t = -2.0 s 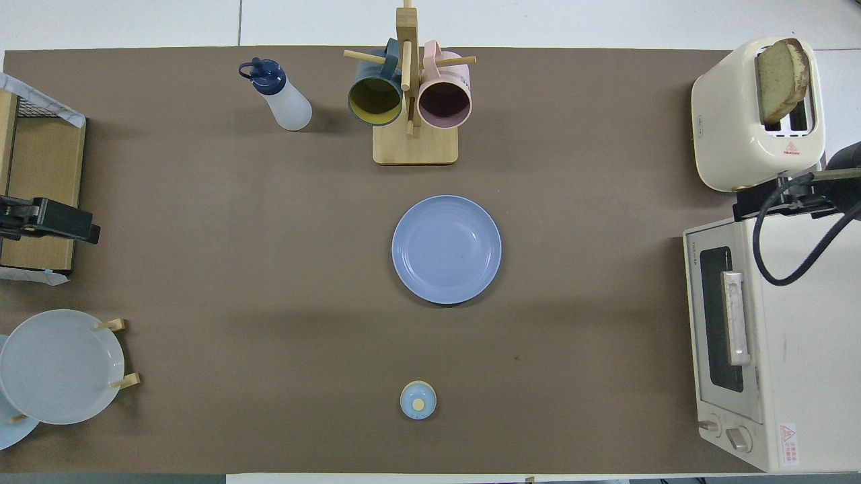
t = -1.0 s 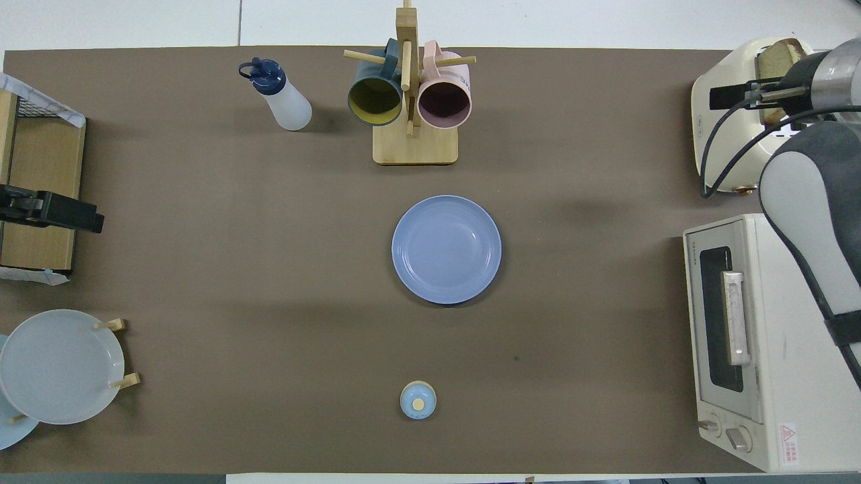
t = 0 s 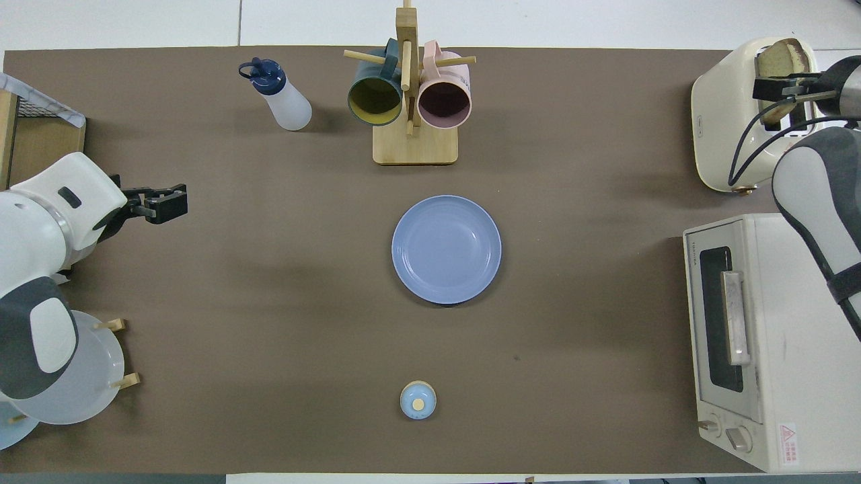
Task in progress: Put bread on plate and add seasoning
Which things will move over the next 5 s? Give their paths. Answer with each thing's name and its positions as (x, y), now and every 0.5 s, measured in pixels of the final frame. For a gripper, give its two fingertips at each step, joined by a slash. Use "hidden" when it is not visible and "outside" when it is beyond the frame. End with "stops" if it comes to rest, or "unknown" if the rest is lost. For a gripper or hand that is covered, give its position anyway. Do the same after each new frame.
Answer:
slice of bread: (780, 85) (787, 85) (779, 82) (650, 114) (495, 182) (437, 223) (434, 236) (447, 239) (457, 240) (463, 242) (465, 243)
robot's left gripper: (179, 186)/(117, 178) (259, 165)/(208, 159) (304, 162)/(258, 160) (296, 128)/(248, 132) (288, 111)/(240, 112) (304, 116)/(256, 115) (309, 114)/(262, 112) (308, 110)/(261, 109) (307, 95)/(261, 95) (302, 90)/(274, 90) (295, 104)/(269, 100)
robot's right gripper: (823, 74)/(761, 80) (797, 81)/(788, 82) (841, 60)/(834, 62) (657, 85)/(651, 88) (485, 179)/(480, 180) (446, 214)/(442, 214) (441, 232)/(437, 232) (461, 240)/(457, 240) (484, 240)/(468, 240) (521, 215)/(470, 216) (518, 218)/(467, 222)

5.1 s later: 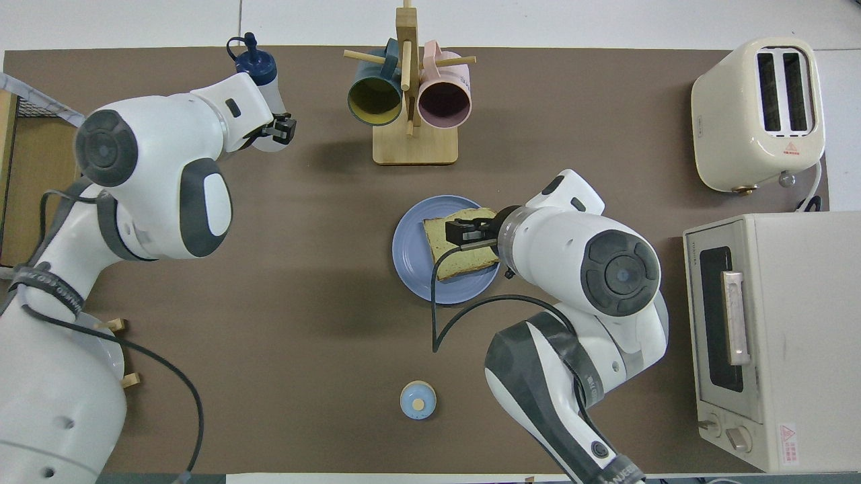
seasoning bottle with blue cap: (264, 98) (253, 192) (303, 276) (320, 300) (321, 304) (319, 301) stops
robot's left gripper: (286, 115)/(260, 106) (266, 219)/(250, 195) (291, 302)/(289, 270) (310, 326)/(310, 293) (308, 330)/(308, 298) stops
robot's right gripper: (513, 219)/(460, 223) (487, 243)/(426, 236) (426, 292)/(367, 279) (396, 295)/(357, 287) (386, 281)/(352, 273) (375, 296)/(346, 291) (373, 297)/(349, 292) (371, 284)/(347, 279) (367, 282)/(351, 279) (363, 288)/(347, 285) (361, 287)/(352, 285)

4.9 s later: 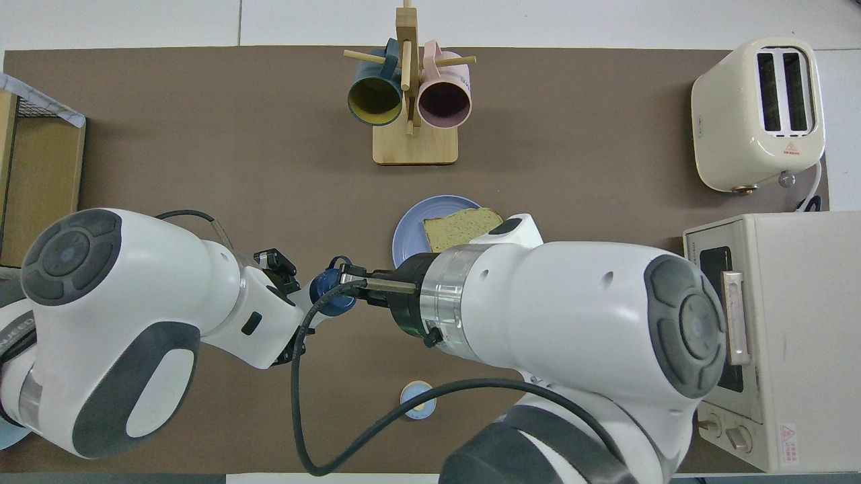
seasoning bottle with blue cap: (316, 298) (313, 295) (308, 291) (310, 293) (312, 293) (307, 287) (333, 282) hidden (371, 266) (362, 243) (375, 242)
robot's left gripper: (307, 329)/(303, 296) (306, 326)/(301, 294) (303, 323)/(298, 291) (304, 321)/(298, 289) (306, 326)/(302, 294) (293, 315)/(288, 283) (300, 304)/(293, 274) (332, 283)/(329, 255) (341, 275)/(344, 248) (339, 252)/(348, 225) (355, 250)/(368, 225)
robot's right gripper: (361, 287)/(352, 285) (357, 281)/(349, 278) (352, 276)/(345, 273) (355, 267)/(349, 263) (368, 257)/(353, 246) (442, 258)/(390, 223) (632, 245)/(568, 233) (759, 202)/(683, 209) (745, 201)/(670, 211) (770, 206)/(695, 216) (769, 207)/(695, 219)

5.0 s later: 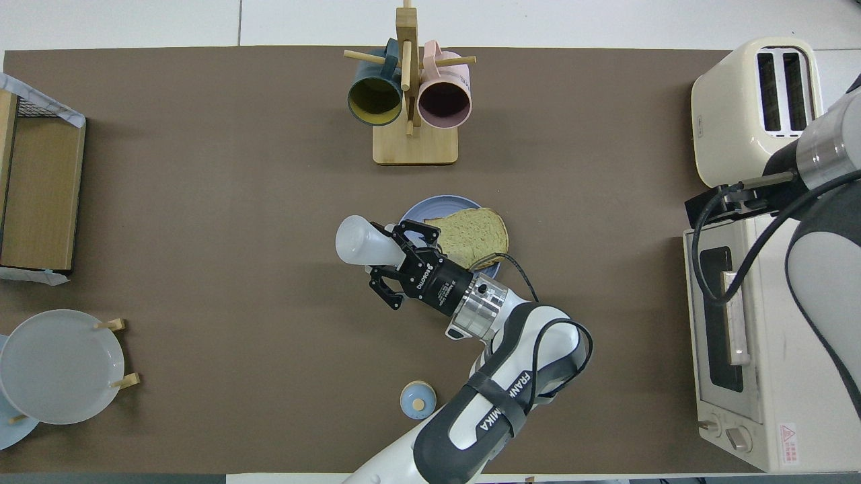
seasoning bottle with blue cap: (375, 243) (356, 203) (373, 203) (390, 214) (361, 197) (382, 226) (360, 226) (312, 186) (255, 136) (232, 105) (257, 120)
robot's left gripper: (354, 249)/(367, 224) (345, 213)/(360, 188) (346, 196)/(363, 172) (378, 222)/(396, 199) (340, 198)/(356, 174) (365, 226)/(381, 202) (342, 235)/(346, 208) (276, 218)/(258, 189) (258, 158)/(228, 141) (267, 117)/(237, 112) (286, 121)/(260, 117)

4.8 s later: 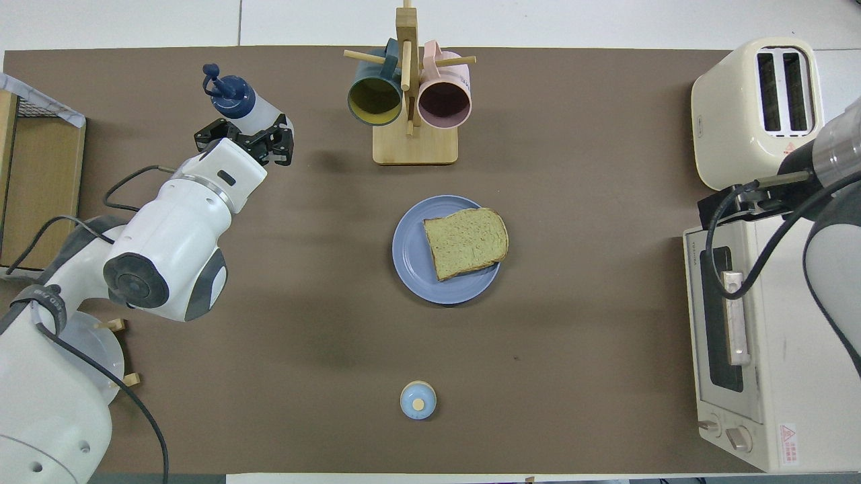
seasoning bottle with blue cap: (249, 112) (276, 140) (280, 144) stops
robot's left gripper: (280, 116)/(253, 112) (302, 141)/(278, 137) (301, 146)/(280, 142) (311, 156)/(265, 147) (290, 168)/(243, 160) (325, 212)/(276, 206) (312, 203)/(251, 206) (163, 215)/(94, 207) (60, 236)/outside (53, 228)/outside (40, 214)/outside

